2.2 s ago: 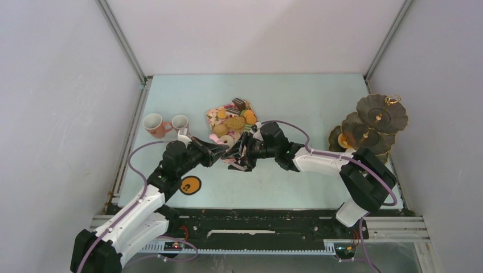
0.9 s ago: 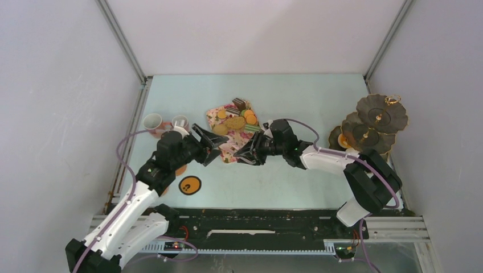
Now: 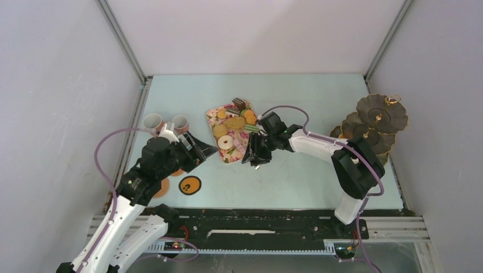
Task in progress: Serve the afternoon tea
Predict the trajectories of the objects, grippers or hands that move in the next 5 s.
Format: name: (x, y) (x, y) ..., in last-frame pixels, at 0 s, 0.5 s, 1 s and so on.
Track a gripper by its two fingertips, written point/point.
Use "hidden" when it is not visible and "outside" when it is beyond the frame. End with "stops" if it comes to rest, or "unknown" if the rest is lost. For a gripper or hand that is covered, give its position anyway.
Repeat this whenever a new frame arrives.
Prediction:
pink-tipped metal tongs: (250, 151) (244, 151) (241, 152) (245, 150) (255, 149) (264, 148) (274, 147) (311, 160) (329, 166) (346, 170) (350, 165)
white iced donut: (226, 142) (225, 142) (225, 142) (232, 139) (245, 136) (257, 132) (269, 128) (315, 141) (339, 149) (352, 155) (352, 154)
robot's left gripper: (206, 158)/(217, 149) (206, 158)/(216, 149) (205, 158)/(216, 149) (205, 158)/(216, 149) (205, 158)/(216, 149) (205, 157)/(215, 148) (206, 158)/(216, 150) (208, 162)/(219, 156) (210, 162)/(221, 156) stops
robot's right gripper: (243, 162)/(250, 164) (239, 161)/(246, 163) (236, 162)/(243, 164) (234, 161)/(241, 164) (233, 161)/(237, 163) (236, 157)/(237, 157) (263, 155)/(263, 155) (311, 175)/(311, 175) (324, 173)/(325, 174) (335, 177)/(336, 178) (341, 169)/(341, 170)

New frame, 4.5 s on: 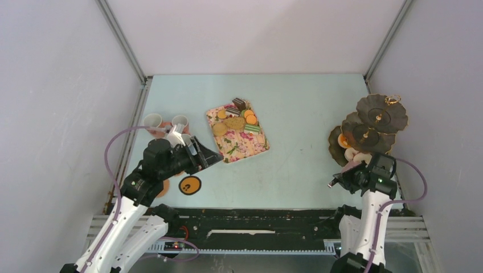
pink-tipped metal tongs: (346, 170) (350, 165) (354, 163) (356, 163) (355, 165) (339, 170) (325, 175) (325, 175) (322, 174) (302, 166) (292, 161)
robot's left gripper: (211, 162)/(222, 156) (211, 165)/(222, 159) (213, 167)/(223, 162) (214, 168)/(224, 163) (215, 169)/(224, 163) (213, 168)/(223, 162) (208, 161)/(219, 155) (204, 166)/(216, 160) (198, 167)/(211, 162) stops
robot's right gripper: (335, 177)/(336, 178) (340, 169)/(341, 170) (344, 165)/(345, 165) (344, 162)/(347, 168) (341, 165)/(343, 170) (324, 172)/(327, 176) (314, 168)/(331, 183) (317, 170)/(333, 185) (316, 171)/(324, 176) (291, 168)/(294, 169) (279, 166)/(301, 166)

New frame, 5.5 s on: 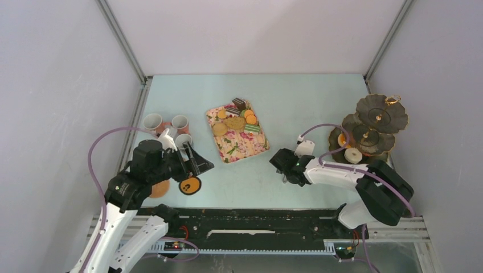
white iced donut: (353, 155) (353, 155) (353, 155) (353, 155) (354, 155) hidden (352, 152) (353, 153) (353, 153) (349, 148) (340, 139)
dark three-tier cake stand: (368, 133) (368, 133) (368, 133) (368, 133) (369, 133) (370, 132) (370, 131) (370, 131) (370, 131) (367, 128) (360, 120)
robot's right gripper: (286, 167)/(306, 174) (280, 161)/(297, 167) (288, 158)/(310, 165) (327, 163)/(339, 173) (323, 149)/(337, 158) (310, 122)/(327, 129) (345, 146)/(359, 162) (373, 166)/(378, 185) (376, 162)/(379, 177) (360, 161)/(361, 168) (324, 149)/(326, 155)

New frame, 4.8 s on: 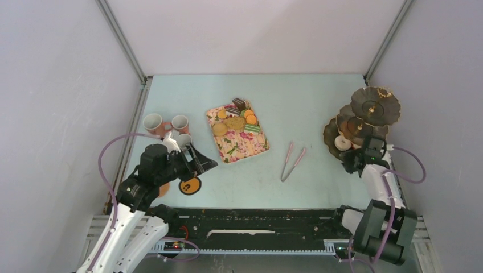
pink-tipped metal tongs: (292, 161) (292, 161) (292, 161) (292, 161) (291, 161) (289, 160) (286, 158) (270, 155) (239, 148) (231, 144) (228, 142)
robot's left gripper: (204, 169)/(216, 163) (203, 171)/(215, 165) (204, 173)/(216, 167) (202, 177)/(215, 171) (200, 181)/(213, 176) (200, 181)/(213, 175) (202, 177)/(214, 171) (202, 171)/(214, 165) (197, 168)/(209, 161) stops
robot's right gripper: (341, 156)/(343, 162) (325, 148)/(328, 157) (297, 161)/(315, 171) (283, 157)/(302, 164) (281, 157)/(298, 163) (281, 159)/(292, 162) (285, 161)/(292, 162) (267, 159)/(273, 160) (236, 148)/(240, 152) (227, 142)/(232, 148) (225, 141)/(230, 146)

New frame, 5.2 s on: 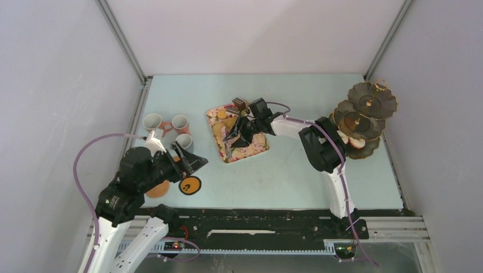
pink-tipped metal tongs: (226, 141) (220, 139) (212, 139) (211, 139) (213, 138) (221, 138) (243, 155) (248, 173) (248, 173) (247, 162) (247, 152)
robot's left gripper: (194, 166)/(207, 159) (194, 166)/(207, 159) (194, 166)/(207, 159) (194, 166)/(206, 160) (191, 171)/(204, 165) (188, 166)/(203, 160) (215, 163)/(232, 161) (233, 162)/(248, 160) (246, 156)/(248, 156) (239, 145)/(239, 145) (233, 141)/(233, 140)
robot's right gripper: (224, 141)/(230, 147) (222, 139)/(228, 145) (223, 141)/(232, 147) (218, 144)/(227, 152) (221, 137)/(224, 140) (230, 134)/(230, 134) (248, 146)/(249, 146) (251, 165)/(251, 165) (250, 162)/(251, 163) (250, 155)/(268, 154) (239, 152)/(255, 148)

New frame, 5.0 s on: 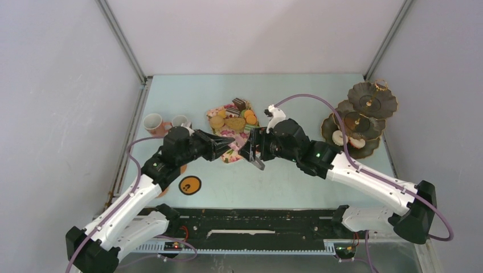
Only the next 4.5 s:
pink-tipped metal tongs: (247, 152) (244, 153) (241, 152) (246, 150) (249, 150) (250, 150) (251, 149) (245, 146) (234, 143) (226, 141)
robot's left gripper: (233, 141)/(233, 140) (231, 141)/(231, 140) (218, 144)/(222, 130) (195, 154)/(204, 142) (203, 167)/(215, 156) (200, 173)/(213, 161) (200, 174)/(212, 162) (201, 173)/(213, 161) stops
robot's right gripper: (239, 152)/(255, 148) (236, 156)/(245, 153) (235, 154)/(244, 153) (234, 149)/(239, 151) (241, 152)/(255, 145) (246, 153)/(260, 142) (250, 153)/(260, 145) (242, 148)/(248, 145) (228, 150)/(233, 153) (222, 140)/(227, 146)

